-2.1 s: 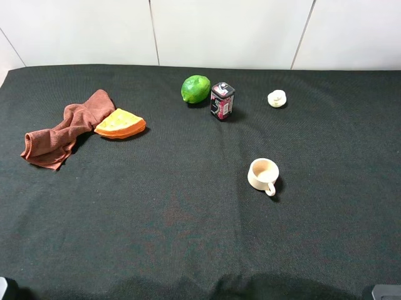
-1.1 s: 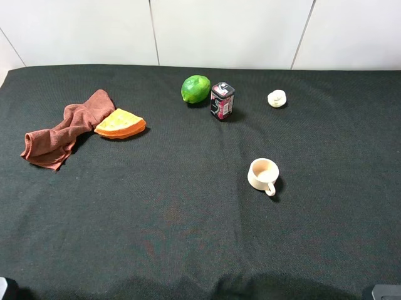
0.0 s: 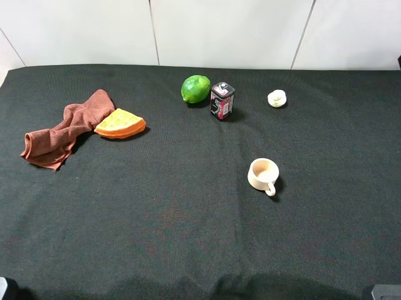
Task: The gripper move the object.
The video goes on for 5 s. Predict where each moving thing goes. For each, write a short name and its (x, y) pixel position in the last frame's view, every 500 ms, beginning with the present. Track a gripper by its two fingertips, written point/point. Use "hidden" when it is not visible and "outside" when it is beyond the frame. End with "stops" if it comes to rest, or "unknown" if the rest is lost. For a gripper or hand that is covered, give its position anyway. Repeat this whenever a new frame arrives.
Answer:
black robot gripper: outside (377, 68)/(400, 55) (357, 68)/(400, 56) (342, 72)/(385, 60) (328, 76)/(366, 65) (302, 77)/(336, 65) (285, 83)/(317, 69) (269, 88)/(299, 73) (267, 92)/(296, 77) (265, 97)/(294, 81) (265, 99)/(293, 83)

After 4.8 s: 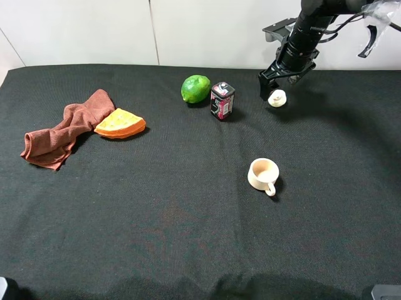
small white toy figure: (277, 98) (277, 98) (277, 98) (277, 98) (277, 98) (277, 98) (278, 98) (279, 97) (279, 97) (280, 96) (284, 91)
black robot gripper: (264, 100)/(292, 83) (266, 106)/(293, 89) (266, 109)/(292, 91) (265, 110)/(291, 93) (266, 110)/(291, 93) (268, 109)/(289, 94) (271, 108)/(287, 94) (273, 106)/(286, 95) (273, 106)/(286, 95) (274, 105)/(287, 94) (277, 99)/(291, 89)

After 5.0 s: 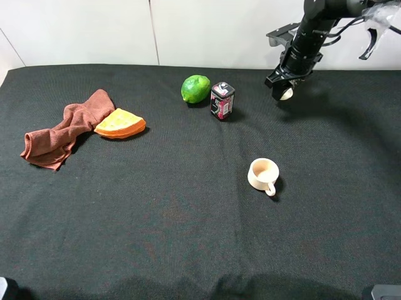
small white toy figure: (284, 91) (290, 83) (307, 64) (325, 45) (356, 44) (387, 68) (396, 109) (398, 151) (381, 159) (354, 162) (305, 164)
black robot gripper: (276, 100)/(291, 89) (281, 92)/(297, 81) (298, 73)/(316, 62) (314, 55)/(335, 44) (341, 55)/(365, 43) (370, 78)/(395, 65) (381, 119)/(400, 105) (383, 160)/(400, 145) (367, 169)/(391, 154) (340, 172)/(364, 156) (293, 174)/(314, 159)

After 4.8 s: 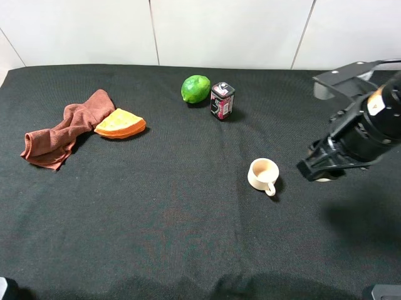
small white toy figure: (323, 168) (284, 160) (268, 164) (259, 170) (249, 180) (240, 185) (231, 180) (223, 178) (221, 185) stops
black robot gripper: (311, 178)/(333, 163) (273, 170)/(294, 155) (258, 173)/(278, 159) (249, 178)/(269, 164) (239, 188)/(258, 174) (230, 192)/(249, 179) (221, 188)/(239, 174) (214, 185)/(231, 172) (213, 192)/(229, 178) (212, 194)/(228, 181) (212, 194)/(228, 182)

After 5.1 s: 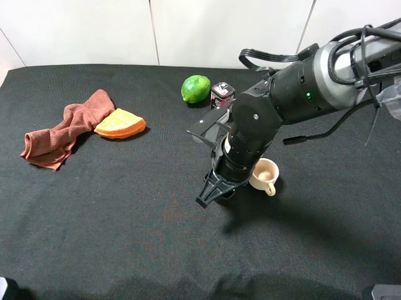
black robot gripper: (212, 194)/(228, 182) (212, 194)/(228, 182) (212, 194)/(228, 182) (212, 195)/(229, 181) (209, 199)/(232, 179) (208, 202)/(234, 178) (207, 205)/(237, 176) (210, 197)/(241, 168) (213, 188)/(245, 159) (239, 162)/(273, 136) (284, 134)/(321, 111)

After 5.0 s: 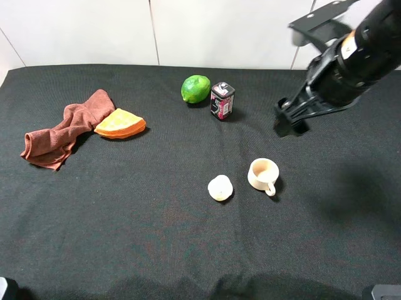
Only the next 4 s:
black robot gripper: (280, 136)/(317, 112) (328, 121)/(369, 99) (375, 117)/(400, 95) outside outside outside outside outside outside

